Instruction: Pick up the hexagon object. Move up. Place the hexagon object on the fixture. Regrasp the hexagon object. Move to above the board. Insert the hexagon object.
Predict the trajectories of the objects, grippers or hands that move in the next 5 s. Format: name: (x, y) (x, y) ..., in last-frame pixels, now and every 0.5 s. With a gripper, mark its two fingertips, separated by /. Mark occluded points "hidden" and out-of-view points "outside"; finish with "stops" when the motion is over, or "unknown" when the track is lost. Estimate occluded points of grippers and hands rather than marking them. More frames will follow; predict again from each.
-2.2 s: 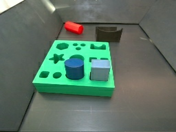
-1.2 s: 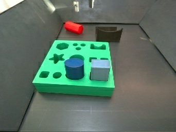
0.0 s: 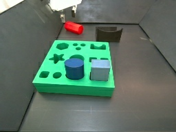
red hexagonal peg: (74, 28) (74, 28) (74, 28) (75, 28) (74, 27) (74, 22) (74, 13) (73, 4) (76, 2) (80, 3) (89, 6)
gripper: (74, 18)/(65, 22) (74, 23)/(66, 28) (74, 27)/(69, 30) (73, 28)/(70, 30) (73, 27)/(69, 30) (73, 22)/(69, 24) (73, 15)/(69, 17) (72, 5)/(68, 7) outside (81, 4)/(74, 6) (91, 9)/(82, 10)

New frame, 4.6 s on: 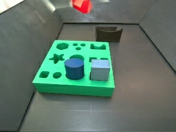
red hexagonal peg: (82, 4) (90, 6) (98, 4) (103, 1) (106, 7) (108, 16) (109, 22) (109, 25) (109, 27) stops
gripper: (82, 5)/(75, 6) (92, 10)/(84, 11) (101, 8)/(93, 8) (107, 2)/(99, 2) (114, 2)/(106, 2) (112, 17)/(105, 17) (111, 31)/(105, 31) (112, 32)/(105, 32) (118, 26)/(102, 26) (120, 14)/(103, 13) (124, 5)/(105, 4)

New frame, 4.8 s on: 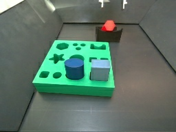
gripper: (122, 10)/(104, 9) (126, 0)/outside (126, 1)/outside (125, 1)/outside outside outside outside (119, 10)/(101, 9) (117, 22)/(100, 22) (116, 29)/(100, 29) (113, 29)/(104, 30)

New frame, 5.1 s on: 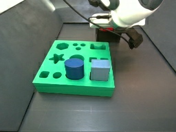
red hexagonal peg: (107, 27) (106, 17) (104, 8) (103, 0) hidden hidden hidden hidden hidden hidden (85, 0)
gripper: (112, 29)/(105, 29) (111, 19)/(103, 19) (110, 5)/(103, 6) outside outside outside outside outside outside outside outside

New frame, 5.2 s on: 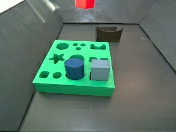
red hexagonal peg: (85, 0) (82, 3) (79, 6) (71, 12) (63, 17) (62, 25) (61, 29) (61, 31) (61, 32) (62, 35) (62, 39)
gripper: outside outside outside (76, 7)/(66, 5) (69, 15)/(60, 13) (67, 24)/(59, 21) (65, 26)/(57, 24) (65, 29)/(57, 27) (65, 31)/(58, 28) (66, 32)/(59, 30) (66, 39)/(59, 36)

